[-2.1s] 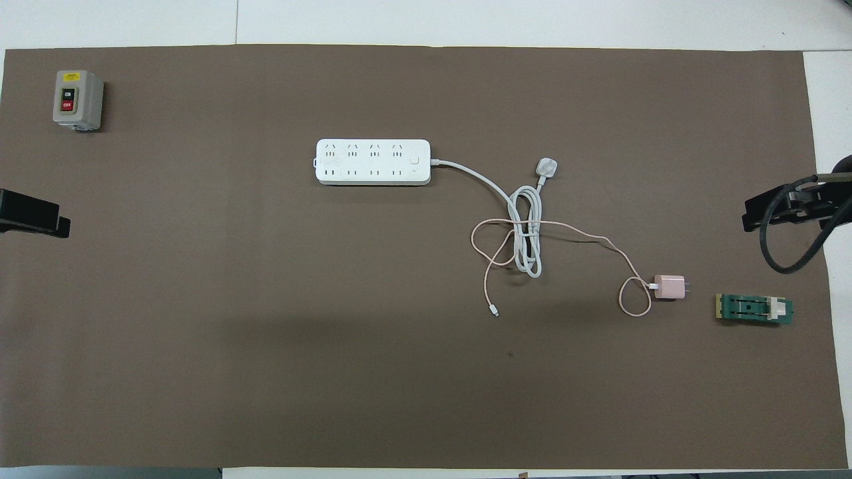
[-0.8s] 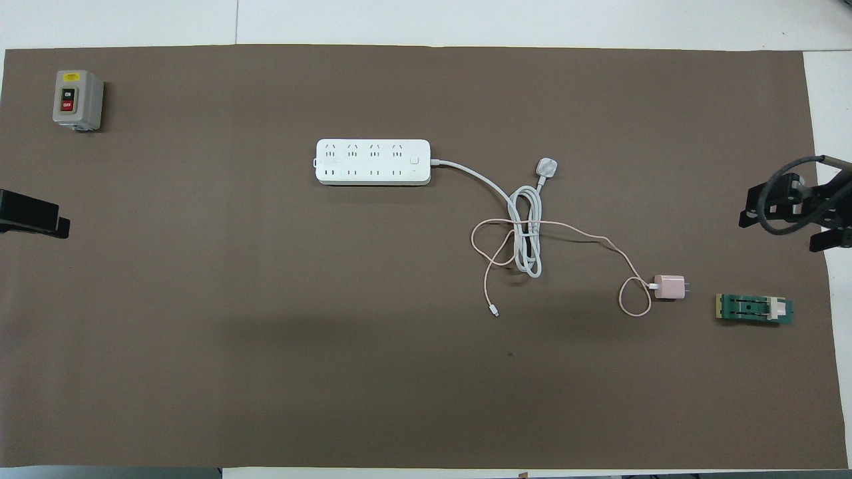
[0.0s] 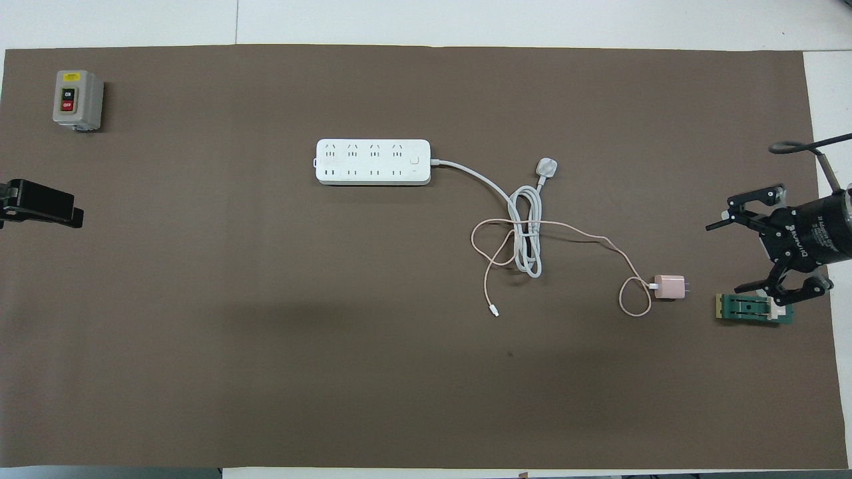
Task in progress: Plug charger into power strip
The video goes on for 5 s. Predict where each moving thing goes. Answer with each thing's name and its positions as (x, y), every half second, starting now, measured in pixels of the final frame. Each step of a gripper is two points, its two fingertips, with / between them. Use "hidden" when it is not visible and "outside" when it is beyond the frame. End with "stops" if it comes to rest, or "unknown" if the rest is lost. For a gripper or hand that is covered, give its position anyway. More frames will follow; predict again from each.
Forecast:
pink charger with cable: (670, 286) (670, 286) (670, 286) (670, 286) (670, 286) (670, 286) (670, 286) (661, 277) (637, 251) (606, 233) (546, 229)
robot's left gripper: (74, 218)/outside (80, 214)/(7, 215) (91, 206)/(18, 206) (99, 208)/(29, 208) (136, 204)/(75, 207) (183, 193)/(143, 205) (241, 160)/(222, 176) (269, 154)/(269, 168) (289, 183)/(301, 191) (337, 212)/(349, 223) (358, 212)/(367, 226)
robot's right gripper: (735, 287)/(710, 230) (702, 286)/(688, 233) (691, 300)/(679, 250) (682, 302)/(669, 255) (680, 305)/(667, 260) (678, 311)/(664, 265) (677, 309)/(666, 269) (674, 298)/(668, 275) (658, 271)/(653, 247) (606, 242)/(603, 216) (546, 238)/(543, 209)

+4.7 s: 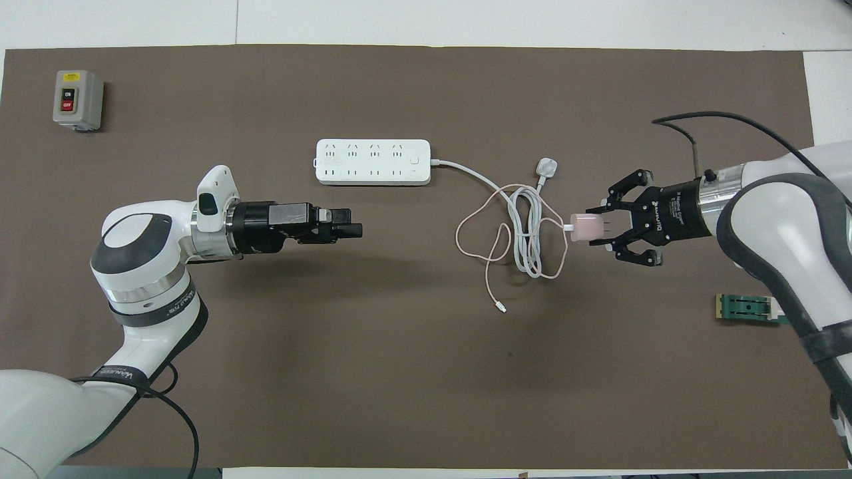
pink charger with cable: (587, 228) (510, 230) (464, 232) (424, 230) (412, 231) (400, 224) (393, 219) (391, 218) (391, 218) (387, 212) (359, 189)
robot's left gripper: (352, 214)/(361, 227) (360, 209)/(368, 223) (376, 211)/(383, 226) (381, 211)/(385, 223) (381, 212)/(384, 222) (381, 213)/(383, 221) (377, 212)/(378, 220) (382, 214)/(383, 220) (386, 216)/(386, 218) (382, 211)/(381, 213) (361, 185)/(360, 188)
robot's right gripper: (581, 238)/(578, 211) (507, 247)/(504, 218) (451, 256)/(450, 227) (430, 245)/(430, 215) (419, 244)/(419, 215) (406, 238)/(405, 210) (398, 233)/(397, 205) (398, 233)/(397, 205) (399, 234)/(398, 205) (401, 235)/(399, 197) (428, 227)/(426, 170)

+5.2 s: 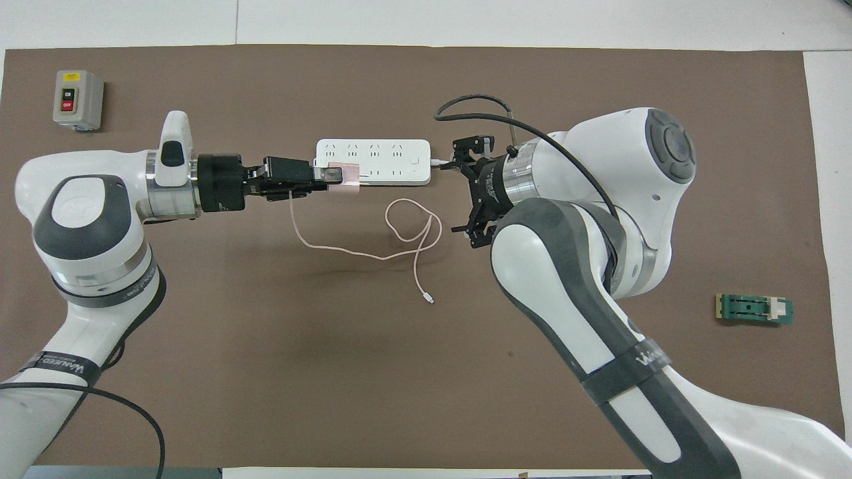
pink charger with cable: (343, 177) (253, 191) (137, 225) (68, 233) (71, 229) (125, 212) (206, 180) (270, 173) (314, 161) (326, 165) hidden
robot's left gripper: (340, 174)/(338, 179) (243, 175)/(231, 183) (126, 224)/(103, 229) (62, 231)/(37, 237) (69, 220)/(44, 231) (90, 188)/(67, 202) (209, 168)/(194, 186) (270, 161)/(264, 181) (308, 147)/(308, 165) (319, 151)/(319, 168) (324, 160)/(324, 176)
robot's right gripper: (455, 225)/(445, 169) (564, 229)/(530, 180) (686, 232)/(629, 201) (750, 243)/(681, 229) (774, 242)/(705, 235) (797, 251)/(726, 245) (792, 248)/(721, 242) (780, 238)/(711, 233) stops

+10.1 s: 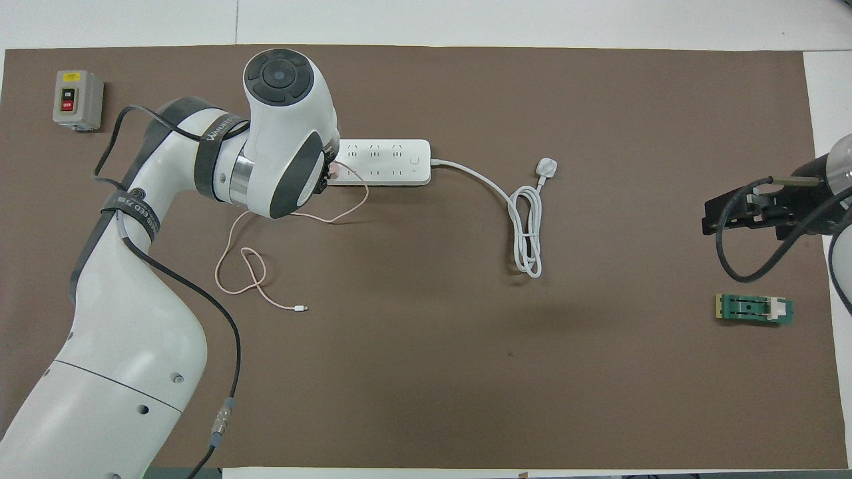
robot's left gripper: (327, 157)/(324, 173) (326, 158)/(323, 173) (328, 159)/(325, 174) (328, 159)/(326, 175) (328, 160)/(326, 176) (328, 160)/(326, 176) (328, 160)/(326, 176) (328, 160)/(325, 175) (328, 160)/(325, 175) (323, 159)/(317, 179) (302, 127)/(288, 179)

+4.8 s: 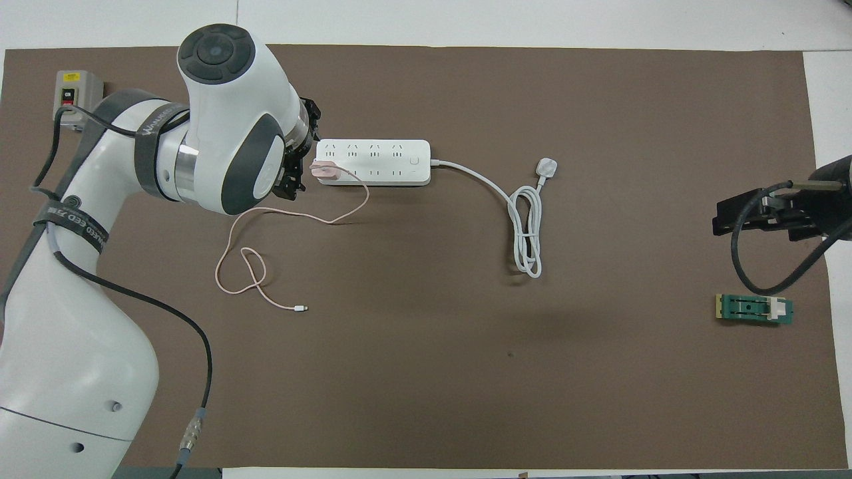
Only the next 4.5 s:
robot's left gripper: (313, 139)/(300, 184) (248, 112)/(229, 168) (98, 119)/(48, 167) (34, 155)/outside (71, 181)/outside (113, 186)/(44, 212) (105, 201)/(32, 208) (104, 205)/(32, 208) (106, 217)/(33, 216) (105, 216)/(32, 218)

